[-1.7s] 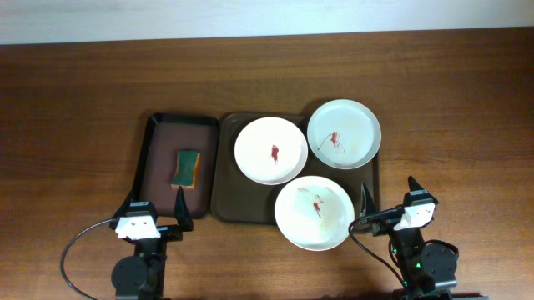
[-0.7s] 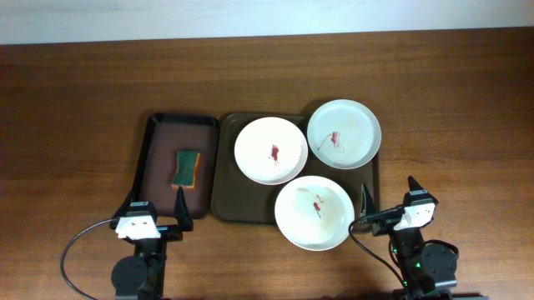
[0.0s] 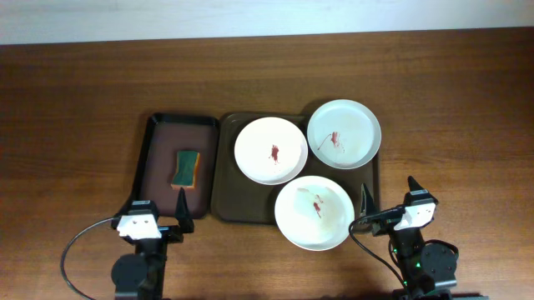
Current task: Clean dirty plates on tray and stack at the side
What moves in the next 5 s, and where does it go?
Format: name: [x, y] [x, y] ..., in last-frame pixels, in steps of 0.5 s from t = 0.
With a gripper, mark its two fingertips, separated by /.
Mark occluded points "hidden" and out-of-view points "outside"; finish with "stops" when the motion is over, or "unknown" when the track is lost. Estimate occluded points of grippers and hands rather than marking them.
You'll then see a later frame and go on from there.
green and orange sponge: [186, 169] [186, 169] [186, 169] [186, 169] [186, 170] [186, 170] [186, 172] [186, 173] [182, 167] [181, 165] [183, 154]
robot's left gripper: [137, 193]/[181, 190] [142, 181]/[186, 178] [147, 161]/[190, 157] [176, 167]/[195, 165] [179, 169]/[194, 167] [181, 171]/[196, 171] [186, 167]/[191, 167] [189, 173]/[189, 173] [183, 162]/[183, 162] stops
robot's right gripper: [365, 185]/[408, 178] [354, 187]/[394, 179] [343, 181]/[380, 177] [342, 181]/[379, 177] [342, 181]/[379, 177] [342, 181]/[380, 177] [343, 183]/[380, 178] [343, 183]/[380, 179] [346, 195]/[375, 194] [348, 207]/[356, 207] [342, 208]/[342, 208]

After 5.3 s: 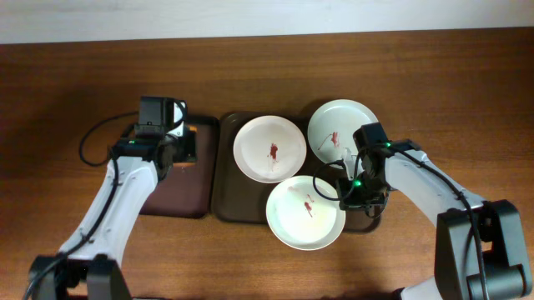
green and orange sponge: [184, 146] [167, 112] [167, 119] [177, 173] [183, 192] [187, 203] [246, 182] [276, 171] [262, 173] [248, 176] [189, 167]
robot's left gripper: [184, 144]/[184, 144] [167, 122]/[167, 122] [157, 88]/[157, 88] [180, 167]/[180, 167] [186, 198]/[186, 198] [191, 205]/[191, 205] [234, 159]/[234, 159] [311, 182]/[311, 182] [323, 200]/[323, 200] [280, 183]/[280, 183] [191, 162]/[191, 162]

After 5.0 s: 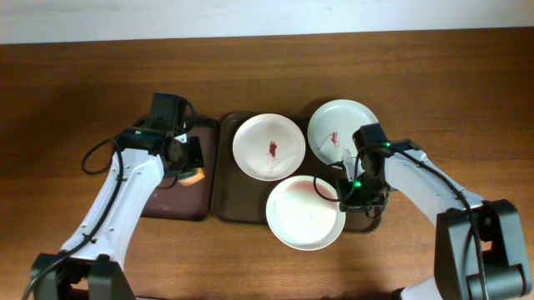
cream white plate: [305, 212] [331, 178] [330, 148] [352, 143] [422, 146] [443, 166] [447, 170] stops
pale pink plate: [269, 147] [269, 147] [269, 147] [269, 147] [269, 147] [269, 147] [269, 147] [269, 147] [269, 147] [269, 157] [269, 172]
robot's left gripper: [191, 162]/[191, 162] [191, 165]/[191, 165] [188, 168]/[188, 168] [179, 168]/[199, 172] [181, 171]/[200, 174] [183, 178]/[200, 181] [180, 173]/[203, 176] [195, 163]/[195, 163] [191, 162]/[208, 162] [191, 171]/[210, 171] [200, 171]/[200, 171]
robot's right gripper: [342, 209]/[342, 209] [368, 168]/[368, 168] [357, 145]/[357, 145] [366, 142]/[367, 142] [479, 165]/[479, 166] [454, 162]/[464, 173] [324, 161]/[337, 160] [301, 166]/[313, 164] [299, 163]/[311, 162] [300, 165]/[300, 165] [303, 173]/[303, 173]

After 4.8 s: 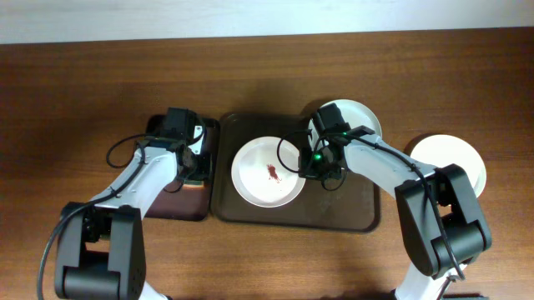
green and orange sponge: [194, 170] [195, 170] [185, 146] [174, 122] [184, 143] [234, 150] [273, 157] [270, 163] [267, 169] [285, 180] [237, 162]
robot's left gripper: [193, 170]/[208, 171] [197, 172]/[197, 172] [169, 109]/[169, 109] [155, 86]/[155, 86] [182, 144]/[182, 144] [227, 146]/[227, 146] [278, 159]/[278, 159] [274, 176]/[274, 176] [263, 167]/[263, 167] [283, 179]/[283, 179] [244, 161]/[244, 161]

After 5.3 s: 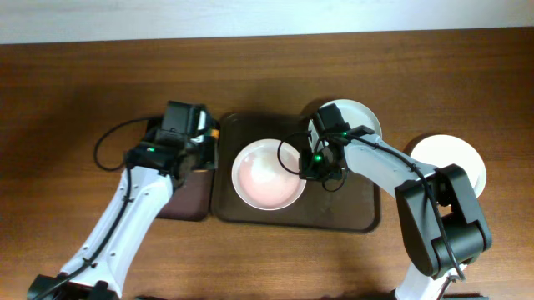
green and orange sponge: [206, 151] [188, 166] stops
pale pink plate: [269, 174] [269, 174] [269, 174] [269, 174] [269, 174] [278, 165] [287, 154] [283, 139] [324, 130] [451, 148] [449, 161]
robot's left gripper: [203, 150]/[203, 150] [174, 164]/[198, 165] [190, 162]/[190, 162] [188, 171]/[188, 171] [177, 153]/[201, 154] [176, 151]/[198, 152] [180, 161]/[203, 162] stops
robot's right gripper: [303, 175]/[303, 175] [303, 175]/[303, 175] [303, 175]/[303, 175] [303, 175]/[303, 175] [303, 175]/[304, 175] [304, 174]/[304, 174] [322, 143]/[323, 143] [314, 132]/[314, 132] [356, 129]/[356, 129] [476, 180]/[476, 180] [431, 145]/[454, 174]

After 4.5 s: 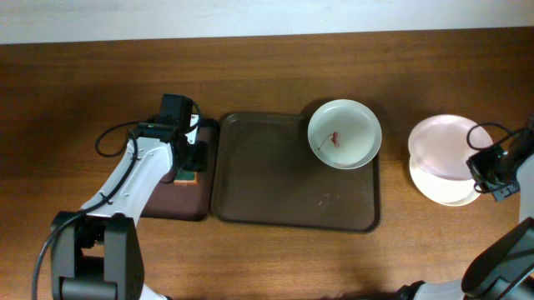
green and orange sponge: [187, 167] [187, 167] [187, 167] [187, 167] [187, 167] [187, 167] [187, 167] [187, 167] [185, 142] [164, 106] [151, 92]
pale pink plate: [451, 148] [450, 161] [449, 168] stops
pale blue-green plate: [344, 134] [344, 134] [344, 134] [343, 135] [319, 145] [281, 161] stops
robot's left gripper: [180, 161]/[203, 162] [180, 161]/[203, 162] [180, 161]/[203, 162] [180, 162]/[203, 162] [180, 162]/[203, 162] [182, 163]/[203, 164] [183, 168]/[198, 168] [180, 166]/[197, 166] [184, 147]/[184, 147] [163, 109]/[163, 109] [149, 99]/[149, 99]
robot's right gripper: [475, 177]/[475, 177] [440, 147]/[461, 179] [374, 113]/[398, 117] [368, 119]/[380, 119] [369, 131]/[369, 131] [315, 153]/[315, 153] stops

